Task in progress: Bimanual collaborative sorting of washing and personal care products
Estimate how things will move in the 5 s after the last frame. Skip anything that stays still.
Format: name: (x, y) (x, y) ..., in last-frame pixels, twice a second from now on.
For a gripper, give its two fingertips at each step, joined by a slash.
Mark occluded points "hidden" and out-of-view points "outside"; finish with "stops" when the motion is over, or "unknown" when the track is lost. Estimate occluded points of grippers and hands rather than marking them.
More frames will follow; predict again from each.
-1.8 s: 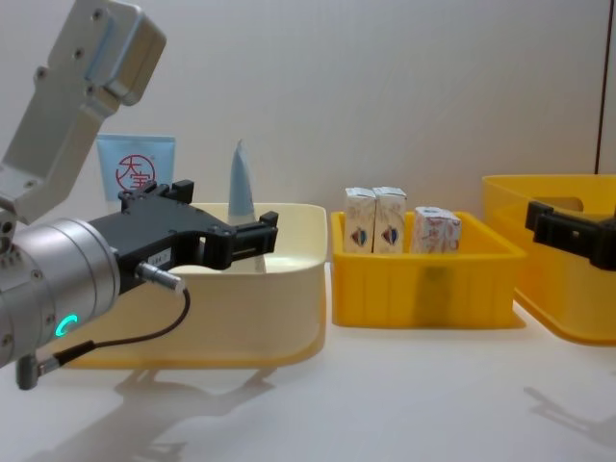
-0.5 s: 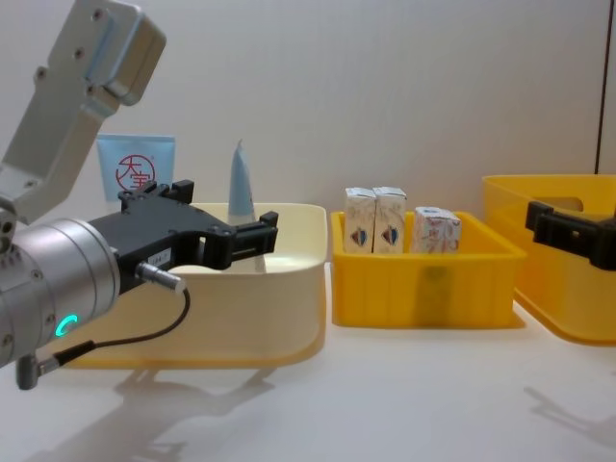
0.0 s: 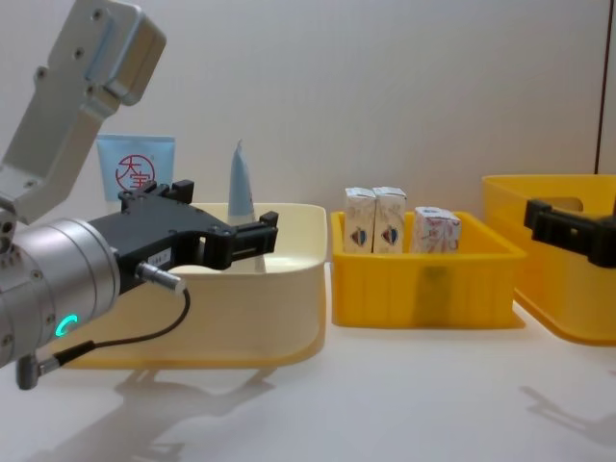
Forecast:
right gripper: (528, 214)/(614, 207) (447, 173)/(533, 165) (433, 152)/(521, 153) (420, 130)/(508, 141) (409, 144)/(496, 158) (395, 176)/(478, 186) (392, 194)/(468, 201) (399, 205)/(465, 211) (406, 216)/(461, 220) (411, 220)/(458, 224) (412, 210)/(454, 213)

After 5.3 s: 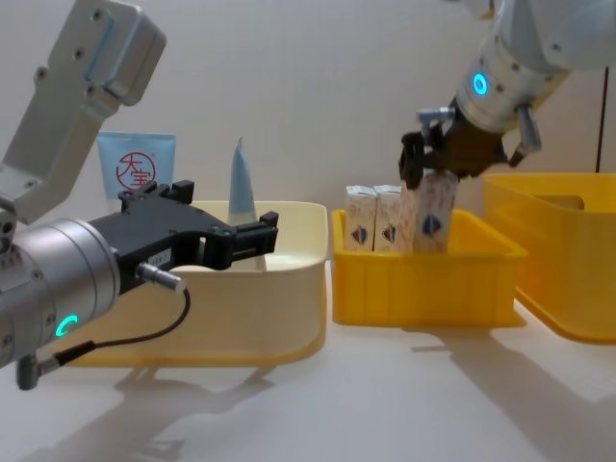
pink and white soap box: (427, 218) (436, 138) (521, 55) hidden (612, 66) hidden hidden hidden hidden hidden hidden
left gripper: (186, 190)/(271, 223) (186, 190)/(271, 223) (186, 190)/(271, 223) (186, 190)/(271, 223) (186, 190)/(271, 223) (187, 187)/(272, 221) (189, 182)/(274, 216) (192, 178)/(275, 212) (200, 156)/(280, 192) (208, 134)/(285, 172) (212, 133)/(288, 172)
right gripper: (408, 180)/(450, 182) (419, 94)/(460, 96) (503, 11)/(544, 12) outside (603, 19)/(614, 21) (586, 33)/(614, 35) (557, 55)/(614, 58) (527, 77)/(614, 82) stops

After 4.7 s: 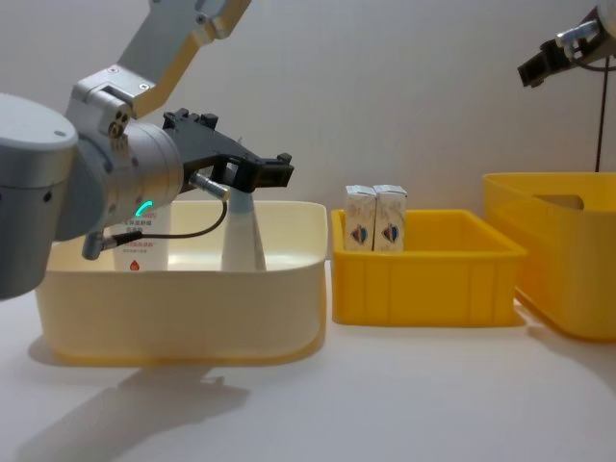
blue and white facial cleanser tube: (244, 229) (244, 229) (244, 229) (244, 229) (246, 229) (248, 228) (250, 227) (250, 227) (244, 208) (234, 137) (236, 47)
left gripper: (211, 125)/(287, 165) (213, 138)/(289, 177) (213, 155)/(290, 193) (217, 167)/(283, 199) (234, 180)/(265, 195) (239, 183)/(261, 194) (244, 186)/(257, 192) (245, 187)/(256, 192) (241, 166)/(251, 171) (233, 91)/(244, 96) (232, 3)/(243, 8)

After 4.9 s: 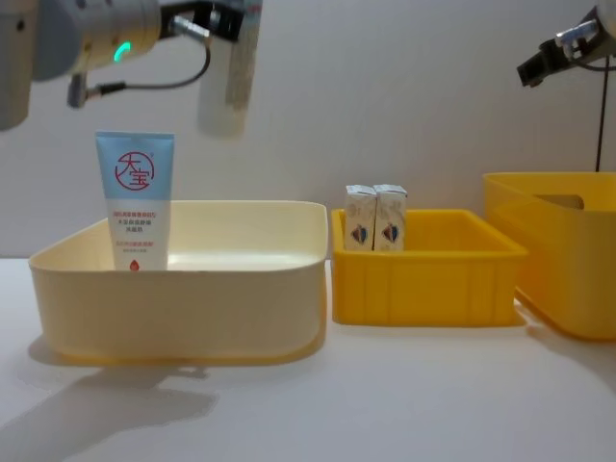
blue and white facial cleanser tube: (232, 50) (253, 35) (274, 19) (295, 4) (296, 5) (296, 6) (297, 9) (296, 11) (294, 12) (292, 12) (290, 12)
right gripper: (524, 79)/(614, 84) (480, 67)/(564, 63) (436, 55)/(511, 42) (393, 42)/(459, 21) (351, 50)/(414, 29) (317, 31)/(379, 13) (301, 8)/(361, 0) (277, 3)/(341, 5) (263, 0)/(325, 6) (264, 0)/(316, 3) (266, 0)/(307, 0)

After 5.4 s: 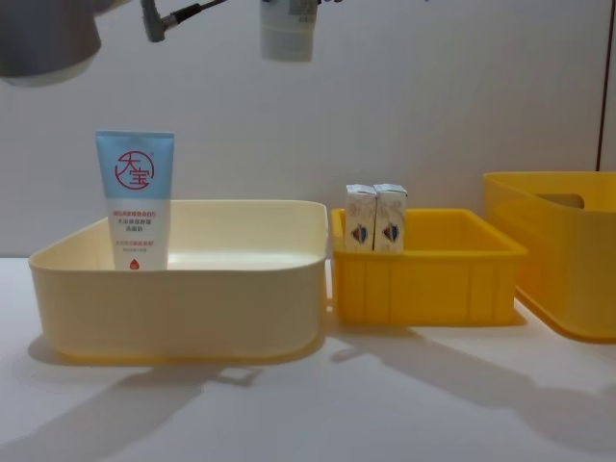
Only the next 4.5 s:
blue and white facial cleanser tube: (289, 12) (289, 12) (289, 12) (360, 9) (435, 8) (526, 9) (568, 21) (592, 25) (602, 27) (604, 28)
right gripper: (267, 0)/(304, 0) (267, 0)/(304, 0) (267, 0)/(304, 0) outside outside (505, 0)/(542, 0) (546, 22)/(579, 17) (571, 32)/(603, 26) (581, 33)/(614, 27) (585, 34)/(614, 28)

